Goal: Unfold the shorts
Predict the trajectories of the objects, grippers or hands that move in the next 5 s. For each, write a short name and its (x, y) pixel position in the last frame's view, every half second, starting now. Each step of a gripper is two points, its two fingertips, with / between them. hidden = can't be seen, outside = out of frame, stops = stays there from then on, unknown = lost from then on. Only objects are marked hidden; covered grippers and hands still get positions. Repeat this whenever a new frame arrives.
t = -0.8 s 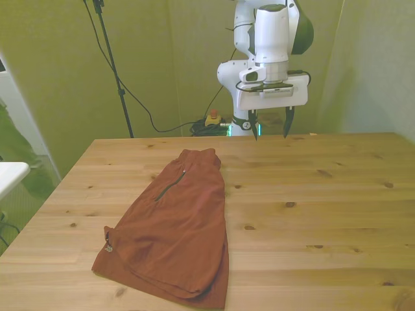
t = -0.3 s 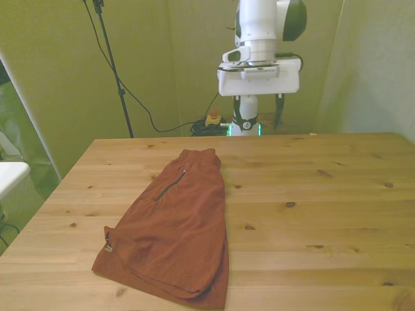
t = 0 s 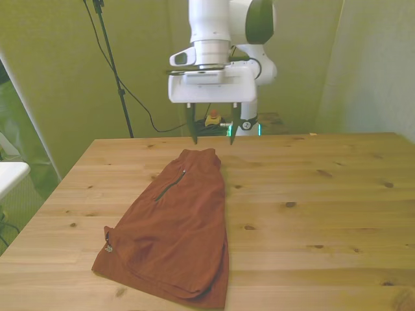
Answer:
rust-orange shorts: (175, 236) (175, 236) (175, 236) (175, 236) (175, 236) (175, 236) (187, 238) (202, 239) (216, 240) (220, 242) (220, 242)
gripper: (202, 140)/(233, 141) (156, 173)/(185, 178) (113, 207)/(133, 219) (107, 228)/(123, 243) (111, 232)/(123, 244) (116, 236)/(122, 242) (143, 209)/(144, 210) (256, 191)/(256, 191) (348, 224)/(348, 224) (346, 233)/(350, 233) (280, 180)/(301, 184)

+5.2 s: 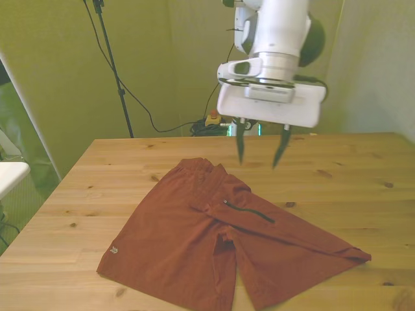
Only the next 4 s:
rust-orange shorts: (220, 242) (220, 242) (220, 242) (220, 242) (220, 242) (220, 242) (220, 240) (233, 223) (243, 209)
gripper: (233, 157)/(260, 162) (172, 161)/(204, 165) (172, 196)/(202, 194) (185, 203)/(216, 199) (190, 206)/(210, 203) (195, 206)/(201, 205) (218, 185)/(218, 185) (260, 150)/(260, 150) (269, 146)/(269, 146)

